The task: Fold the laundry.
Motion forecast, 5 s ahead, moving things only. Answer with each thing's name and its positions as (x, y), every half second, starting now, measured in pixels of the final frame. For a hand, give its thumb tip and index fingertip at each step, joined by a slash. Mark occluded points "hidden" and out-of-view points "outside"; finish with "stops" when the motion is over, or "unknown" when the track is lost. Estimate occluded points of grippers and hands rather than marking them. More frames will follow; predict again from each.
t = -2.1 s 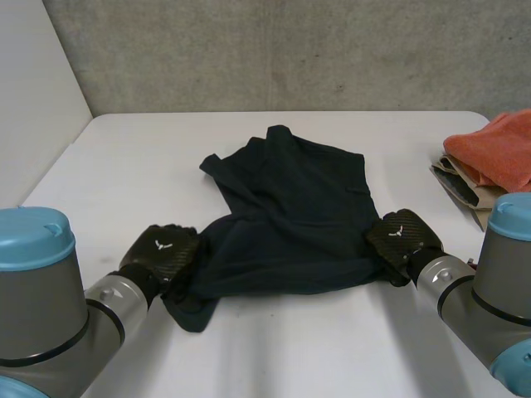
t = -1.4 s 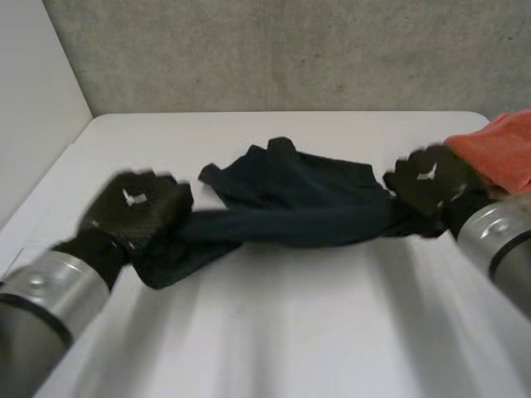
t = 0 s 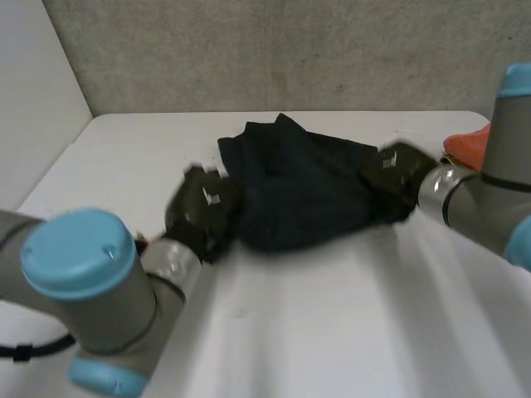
dark shorts: (304, 184) (305, 211) (305, 212) (303, 210) (302, 212) (299, 227) (297, 242) (295, 254) (295, 254) (292, 254) (287, 254)
left robot hand: (232, 222)/(236, 197) (235, 253)/(238, 229) (223, 241)/(227, 217) (219, 237)/(222, 215) (213, 248)/(216, 228) (222, 229)/(229, 210) (231, 210)/(241, 191) (238, 195)/(250, 177) (235, 197)/(246, 181) (199, 216)/(207, 201) (176, 237)/(183, 222)
right robot hand: (378, 202)/(362, 176) (382, 247)/(363, 211) (404, 273)/(390, 215) (388, 288)/(378, 235) (405, 256)/(388, 220) (408, 278)/(390, 243) (410, 299)/(391, 265) (411, 317)/(391, 284) (410, 318)/(389, 286) (410, 318)/(390, 287) (413, 318)/(394, 287)

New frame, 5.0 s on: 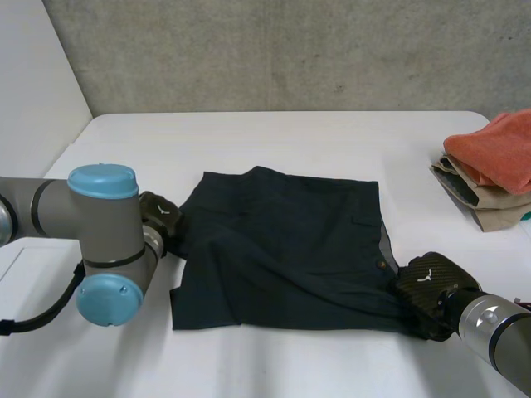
dark shorts: (287, 254) (296, 267) (306, 281) (315, 294) (319, 244) (322, 235) (334, 241) (323, 235) (313, 248) (310, 255) (308, 258)
left robot hand: (176, 237)/(183, 222) (188, 281)/(189, 261) (200, 325)/(195, 301) (212, 369)/(201, 340) (227, 182)/(237, 159) (237, 186)/(247, 129) (221, 227)/(242, 154) (211, 235)/(234, 154) (252, 206)/(275, 118) (267, 222)/(282, 165) (274, 246)/(287, 212)
right robot hand: (413, 318)/(394, 287) (429, 322)/(409, 291) (445, 326)/(423, 296) (460, 330)/(438, 300) (405, 207)/(390, 187) (412, 199)/(391, 154) (438, 240)/(425, 211) (304, 265)/(297, 232) (347, 229)/(326, 158) (361, 243)/(338, 176) (351, 267)/(331, 215)

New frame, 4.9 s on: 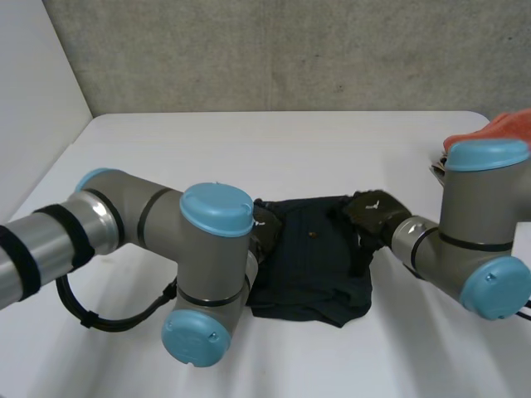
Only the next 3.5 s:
dark shorts: (309, 259) (304, 257) (300, 253) (308, 240) (393, 137) (477, 112) (504, 140) (506, 143)
left robot hand: (272, 245)/(278, 220) (281, 250)/(323, 182) (289, 253)/(359, 152) (288, 252)/(359, 148) (287, 252)/(357, 147) (288, 252)/(356, 148) (291, 253)/(359, 148) (295, 253)/(363, 147)
right robot hand: (357, 267)/(334, 213) (330, 267)/(321, 223) (310, 265)/(309, 230) (321, 249)/(313, 220) (414, 145)/(398, 109) outside outside outside

